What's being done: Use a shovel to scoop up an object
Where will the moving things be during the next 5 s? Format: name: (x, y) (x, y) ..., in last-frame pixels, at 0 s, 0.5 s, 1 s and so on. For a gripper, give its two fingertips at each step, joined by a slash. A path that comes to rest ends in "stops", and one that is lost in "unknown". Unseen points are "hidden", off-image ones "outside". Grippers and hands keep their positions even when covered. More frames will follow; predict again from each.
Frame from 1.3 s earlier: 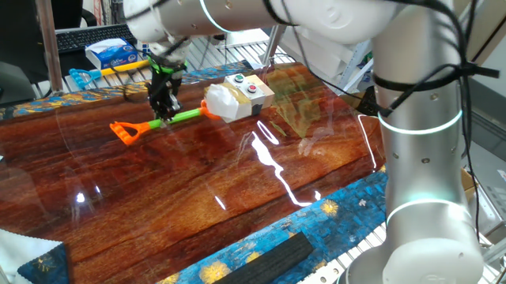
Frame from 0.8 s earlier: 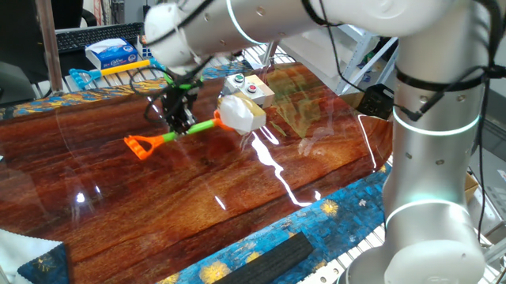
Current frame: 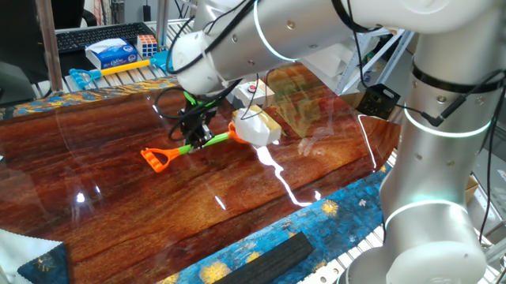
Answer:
yellow tissue pack with white tissue: (259, 125) (260, 129) (259, 131) (259, 134) (258, 135) (260, 138) (263, 146) stops
gripper: (188, 146)/(191, 150) (188, 148)/(191, 152) (187, 151)/(190, 155) (188, 153)/(191, 157) (188, 153)/(191, 157) (187, 152)/(192, 159) (183, 147)/(192, 160) (176, 141)/(186, 155) (168, 131)/(179, 144) (162, 124)/(172, 132) (165, 124)/(168, 125)

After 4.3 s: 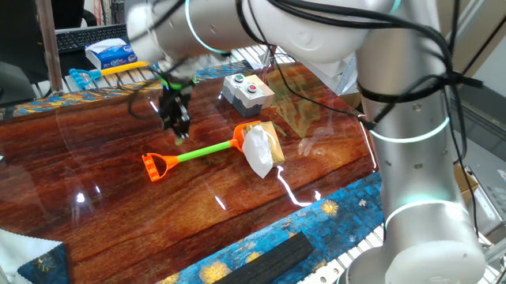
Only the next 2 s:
gripper: (166, 129)/(177, 141) (163, 124)/(171, 130) (166, 124)/(167, 124) (176, 125)/(176, 125) (188, 130)/(188, 130)

